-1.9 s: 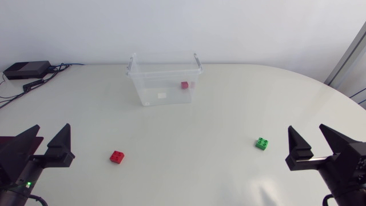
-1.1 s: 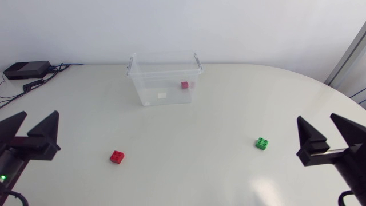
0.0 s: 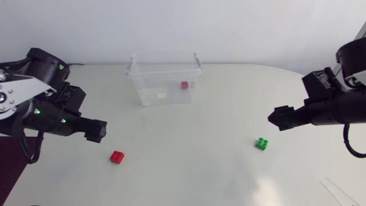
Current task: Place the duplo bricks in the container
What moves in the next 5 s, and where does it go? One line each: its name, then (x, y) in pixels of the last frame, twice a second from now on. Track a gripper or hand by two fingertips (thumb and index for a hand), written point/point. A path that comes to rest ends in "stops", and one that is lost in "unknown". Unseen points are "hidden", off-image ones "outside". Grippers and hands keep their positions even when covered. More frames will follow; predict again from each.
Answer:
red duplo brick: (117, 157) (117, 157) (117, 157) (117, 158) (116, 158) (116, 158) (116, 145) (119, 119) (129, 83) (139, 72) (147, 77)
green duplo brick: (262, 144) (262, 144) (239, 191) (243, 170) (247, 150) (250, 130) (250, 130) (250, 130) (241, 146) (235, 155) (234, 156)
human hand: outside (312, 175)/(304, 169) (305, 205)/(295, 199) outside outside outside (347, 174)/(339, 172) (315, 158)/(309, 156) (300, 169)/(293, 167) outside outside
robot's left gripper: (81, 131)/(107, 138) (93, 140)/(116, 148) (98, 149)/(120, 158) (102, 149)/(123, 157) (103, 153)/(124, 162) (113, 157)/(124, 162) (116, 148)/(123, 150) (117, 119)/(125, 121) (124, 80)/(131, 82) (145, 62)/(152, 63) (150, 70)/(156, 71)
robot's right gripper: (265, 122)/(291, 117) (260, 133)/(281, 126) (254, 155)/(267, 141) (248, 196)/(254, 169) outside/(248, 186) outside/(246, 189) (247, 186)/(254, 161) (243, 160)/(253, 141) (244, 144)/(253, 129) (239, 152)/(247, 135) (231, 173)/(238, 153)

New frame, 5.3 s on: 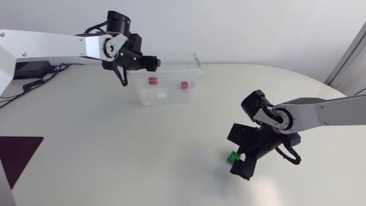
red duplo brick: (153, 81) (157, 89) (160, 94) stops
green duplo brick: (234, 157) (233, 158) (232, 152) (228, 122) (220, 94) hidden hidden hidden (186, 96) stops
robot's left gripper: (145, 69)/(158, 69) (112, 12)/(137, 10) (81, 14)/(111, 11) (65, 58)/(95, 60) (76, 103)/(103, 112) (73, 130)/(99, 141) (71, 134)/(97, 145) (70, 133)/(96, 144) (67, 124)/(94, 134) (55, 119)/(85, 127) (47, 116)/(80, 121)
robot's right gripper: (231, 176)/(238, 156) (231, 173)/(240, 156) (233, 166)/(236, 160) (229, 132)/(233, 125) (214, 92)/(219, 86) (196, 73)/(201, 69) (186, 65)/(191, 61) (180, 68)/(192, 60) (202, 62)/(222, 51) (238, 81)/(264, 68) (265, 99)/(298, 85)

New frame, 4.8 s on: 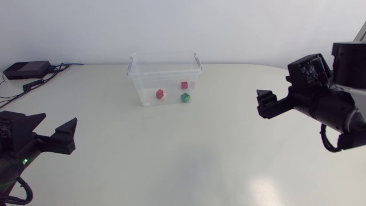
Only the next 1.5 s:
robot's left gripper: (48, 117)/(81, 122) (44, 116)/(78, 120) (40, 117)/(74, 121) (43, 124)/(76, 126)
robot's right gripper: (254, 95)/(284, 81) (283, 98)/(320, 86) (290, 110)/(329, 100) (287, 124)/(322, 121)

